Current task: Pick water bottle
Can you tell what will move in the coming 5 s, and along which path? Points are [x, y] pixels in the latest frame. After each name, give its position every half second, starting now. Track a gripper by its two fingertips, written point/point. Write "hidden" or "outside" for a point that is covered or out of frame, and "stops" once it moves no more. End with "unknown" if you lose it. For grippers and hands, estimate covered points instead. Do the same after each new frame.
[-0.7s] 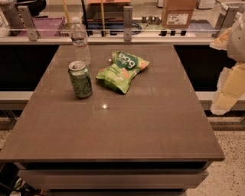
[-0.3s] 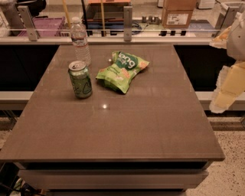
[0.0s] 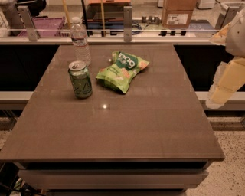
robot gripper: [211, 105]/[211, 40] [192, 89]/[201, 33] [175, 77]/[192, 27] [158, 65]/[183, 21] [140, 55]/[175, 18] [129, 50]/[164, 18] [122, 48]/[157, 19] [118, 46]/[152, 19] [114, 45]/[147, 20] [104, 43]/[131, 21] [91, 41]/[114, 24]

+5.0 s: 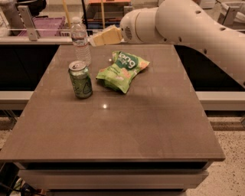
clear plastic water bottle: [80, 43] [80, 43] [80, 43] [80, 43] [80, 43] [80, 43] [79, 43] [78, 43] [77, 44] [77, 41] [77, 34]
robot gripper: [91, 41]/[114, 24] [83, 41]/[104, 24] [75, 41]/[94, 25] [69, 42]/[87, 26] [62, 43]/[79, 26] [61, 44]/[76, 29] [63, 41]/[73, 31] [65, 39]/[71, 32] [64, 39]/[70, 32] [64, 35]/[70, 29] [63, 26]/[69, 20]

